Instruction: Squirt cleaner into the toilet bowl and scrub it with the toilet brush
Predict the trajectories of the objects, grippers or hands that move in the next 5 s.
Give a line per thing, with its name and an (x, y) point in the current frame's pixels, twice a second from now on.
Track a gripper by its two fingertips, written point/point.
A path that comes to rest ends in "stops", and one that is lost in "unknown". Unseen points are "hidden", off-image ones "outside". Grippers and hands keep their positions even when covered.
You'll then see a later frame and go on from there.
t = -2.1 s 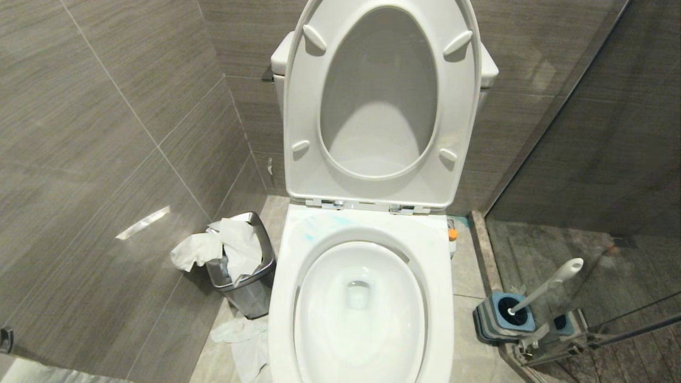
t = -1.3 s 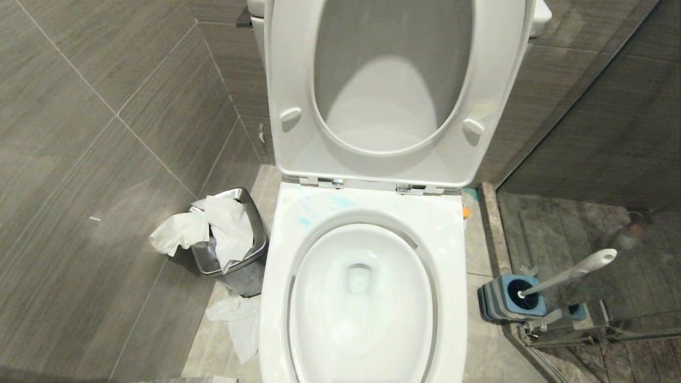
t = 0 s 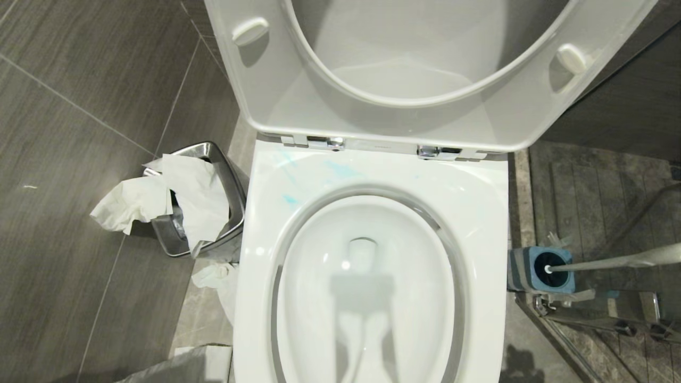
robot's right gripper: outside outside outside outside (598, 323)/(599, 323) (547, 289)/(548, 289) (523, 255)/(524, 256) (499, 246)/(518, 247) (486, 242)/(519, 244) (480, 232)/(516, 233) (466, 221)/(503, 220)

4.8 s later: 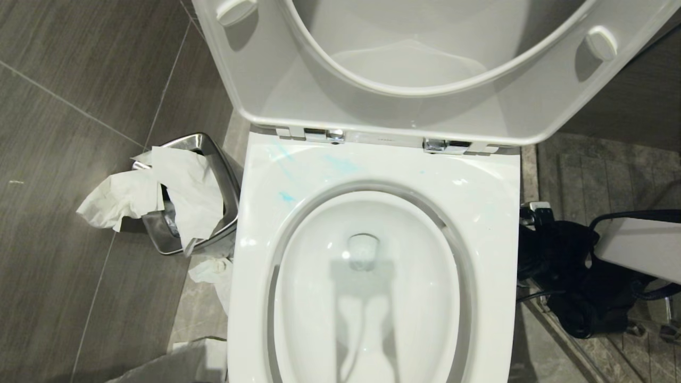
robot's right gripper: (471, 224)/(508, 224) (461, 215)/(498, 212) (456, 200)/(492, 197) (448, 189)/(485, 185) (445, 186)/(481, 180) (447, 183)/(483, 177) (447, 177)/(484, 171) (447, 174)/(485, 168) (453, 173)/(479, 168) (460, 170)/(478, 167) (470, 163)/(489, 161)

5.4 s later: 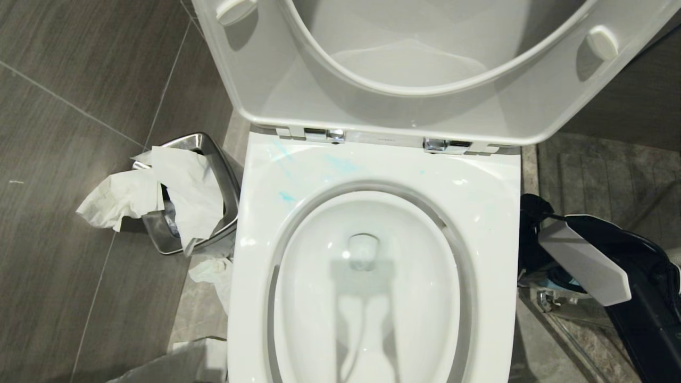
robot's right gripper: (467, 171)/(486, 168) (458, 185)/(477, 182) (458, 204)/(475, 202) (460, 209)/(475, 207) (462, 210)/(475, 209) (456, 212)/(482, 209) (454, 213)/(486, 209) (458, 228)/(495, 223) (462, 237)/(500, 231) (460, 217)/(500, 212) (452, 201)/(491, 195)

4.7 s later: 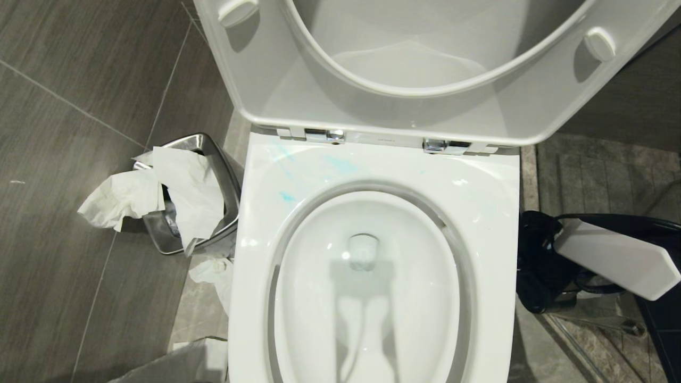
robot's right gripper: (456, 207)/(495, 201) (451, 197)/(489, 190) (450, 186)/(489, 179) (449, 181)/(488, 174) (448, 176)/(487, 169) (446, 176)/(485, 168) (444, 170)/(483, 162) (453, 169)/(474, 164) (456, 169)/(475, 164) (475, 157)/(496, 154) (497, 138)/(520, 137)

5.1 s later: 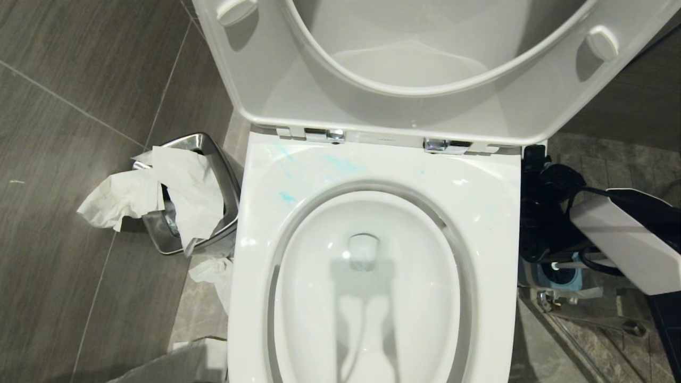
white cleaner bottle with orange cap: (516, 160) (559, 132) (597, 123) (633, 122) (658, 150) (674, 170) (677, 182) (679, 195) (680, 206) (677, 217) (671, 222)
robot's right gripper: (499, 139)/(523, 138) (530, 130)/(557, 129) (575, 116)/(608, 114) (623, 109)/(663, 107) (677, 119)/outside outside outside outside outside outside outside

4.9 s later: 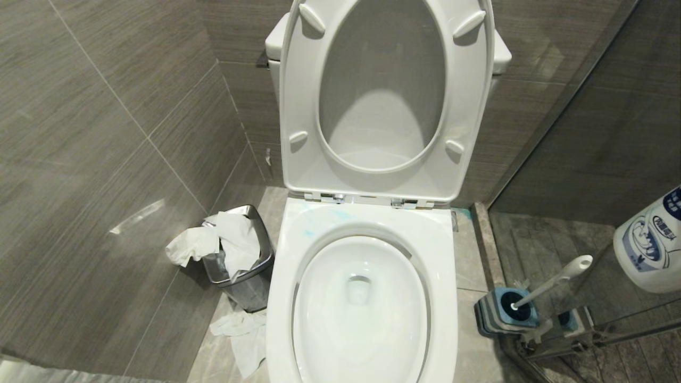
white cleaner bottle with orange cap: (675, 226) (644, 200) (607, 181) (564, 182) (543, 188) (518, 179) (498, 172) (495, 171) (493, 171) (495, 169) (499, 164)
robot's right gripper: outside (659, 166)/outside (581, 165)/(626, 158) (530, 180)/(570, 167) (517, 187)/(553, 167) (493, 178)/(526, 154) (481, 177)/(508, 149) (480, 175)/(501, 145) (477, 177)/(491, 144) (478, 182)/(485, 149) (487, 179)/(489, 146)

